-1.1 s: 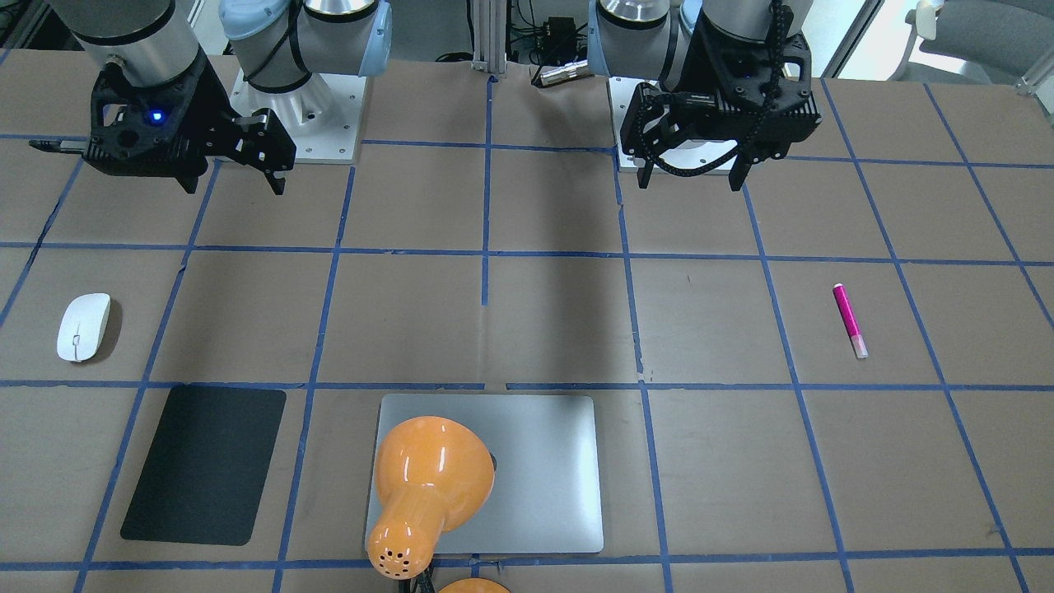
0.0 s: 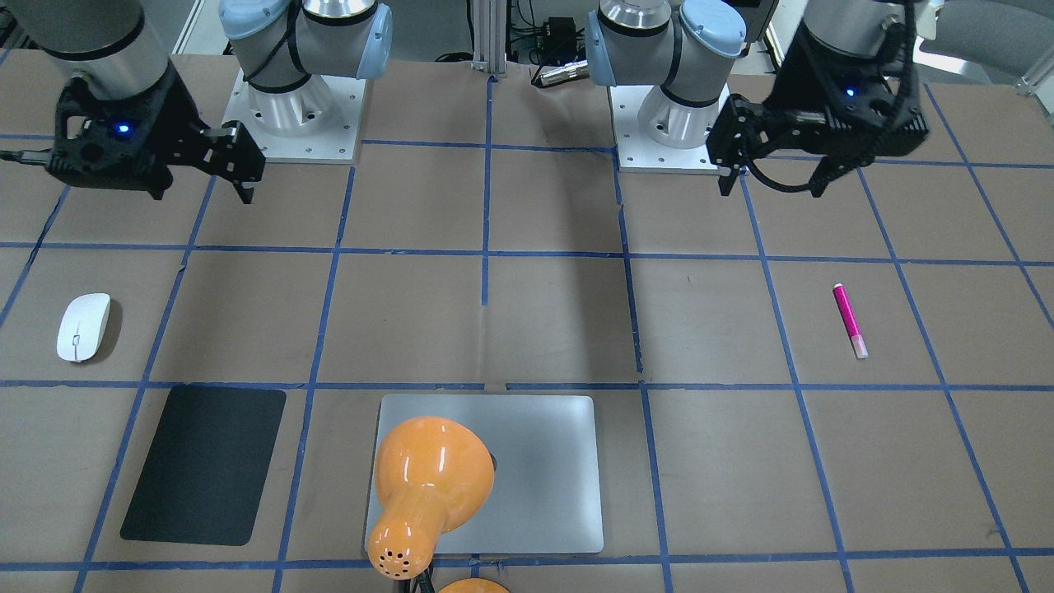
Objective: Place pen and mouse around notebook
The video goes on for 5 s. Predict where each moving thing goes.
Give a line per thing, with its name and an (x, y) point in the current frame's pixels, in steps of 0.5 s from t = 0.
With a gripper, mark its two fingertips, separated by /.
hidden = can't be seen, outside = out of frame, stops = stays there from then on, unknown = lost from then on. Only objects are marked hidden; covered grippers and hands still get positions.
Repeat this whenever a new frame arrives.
pink pen: (850, 321) (850, 321) (850, 321) (850, 321) (850, 321) (850, 321) (797, 321) (733, 321) (669, 321) (591, 306) (522, 292)
white computer mouse: (84, 326) (84, 326) (84, 326) (84, 326) (84, 326) (84, 326) (79, 327) (73, 329) (67, 331) (101, 365) (143, 404)
robot's left gripper: (822, 199)/(742, 198) (885, 271)/(820, 270) (873, 305)/(817, 303) (859, 315)/(808, 312) (868, 318)/(820, 316) (857, 319)/(831, 319) (849, 318)/(836, 318) (806, 321)/(794, 324) (686, 321)/(677, 329) (572, 293)/(567, 304) (511, 288)/(508, 300)
robot's right gripper: (242, 200)/(161, 196) (111, 242)/(30, 237) (74, 287)/outside (82, 313)/(16, 317) (99, 325)/(37, 331) (111, 326)/(51, 332) (113, 327)/(61, 333) (109, 329)/(67, 334) (98, 330)/(59, 334) (103, 363)/(61, 365) (165, 408)/(123, 406)

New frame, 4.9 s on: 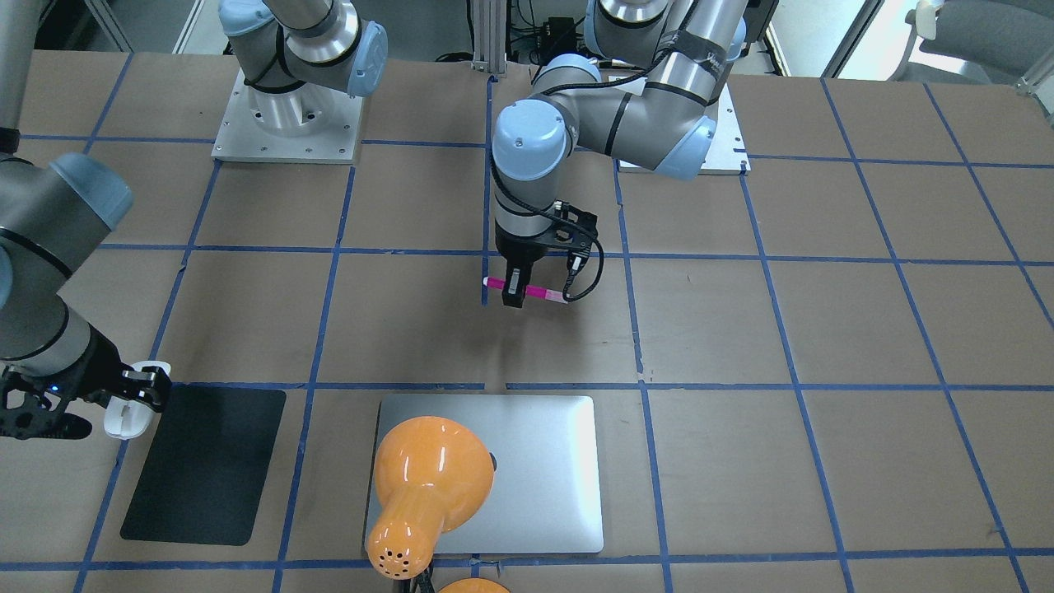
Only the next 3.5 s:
pink pen: (525, 290) (506, 300) (489, 310) stops
white computer mouse: (137, 399) (172, 427) (204, 453) stops
robot's left gripper: (523, 287)/(520, 299) (485, 297)/(482, 309) (485, 301)/(481, 314) (499, 286)/(483, 323) (565, 238)/(517, 277) (668, 202)/(601, 213) (728, 193)/(655, 186) (727, 195)/(652, 185)
robot's right gripper: (154, 399)/(111, 398) (210, 444)/(169, 440) (229, 458)/(189, 454) (230, 463)/(189, 459) (229, 461)/(165, 454) (223, 386)/(153, 376) (263, 261)/(188, 250) (268, 216)/(192, 205)

